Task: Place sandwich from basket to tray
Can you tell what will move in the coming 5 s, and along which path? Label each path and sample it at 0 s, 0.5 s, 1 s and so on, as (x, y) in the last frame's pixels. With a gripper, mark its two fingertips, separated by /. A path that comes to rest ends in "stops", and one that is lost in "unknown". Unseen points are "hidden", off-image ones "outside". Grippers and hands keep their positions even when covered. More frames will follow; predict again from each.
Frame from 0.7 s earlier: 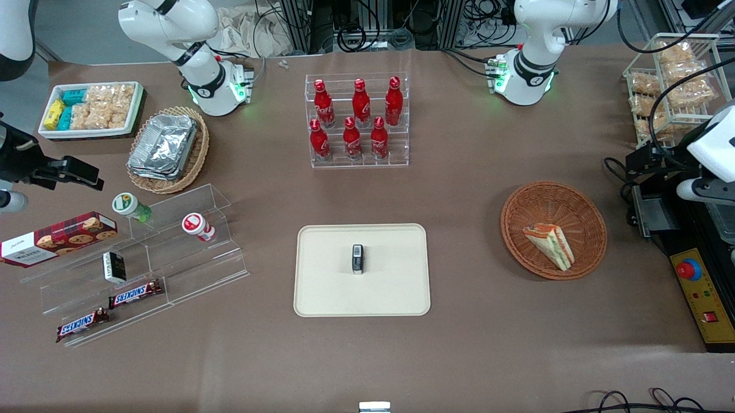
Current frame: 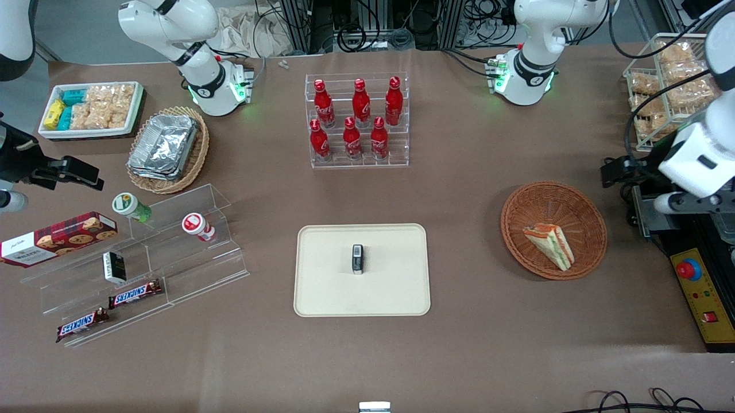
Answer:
wrapped triangular sandwich: (551, 244) (551, 244) (551, 244) (551, 244) (551, 244) (551, 244) (552, 245) (560, 240) (588, 220) (585, 206) (501, 226)
gripper: (604, 184)/(651, 183) (573, 220)/(605, 201) (554, 235)/(575, 211) (552, 238)/(570, 214) (550, 243)/(566, 219) (547, 246)/(563, 222) (547, 244)/(554, 232) (553, 240)/(558, 234) (588, 215)/(593, 211) (592, 193)/(600, 190) (496, 202)/(504, 202)

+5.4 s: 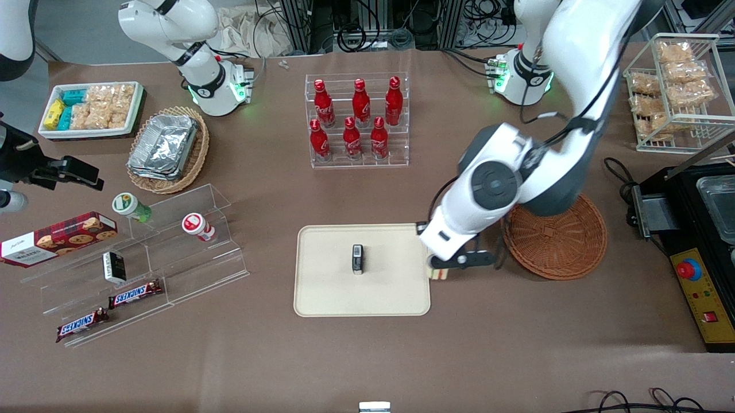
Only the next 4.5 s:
wrapped triangular sandwich: (440, 254) (415, 270) (412, 271) stops
gripper: (432, 237)/(439, 237) (410, 257)/(416, 256) (404, 262)/(411, 261) (394, 265)/(419, 261) (391, 266)/(422, 261) (417, 253)/(451, 244) (478, 227)/(519, 221) (578, 206)/(622, 206) (594, 206)/(639, 208) (595, 205)/(642, 210)

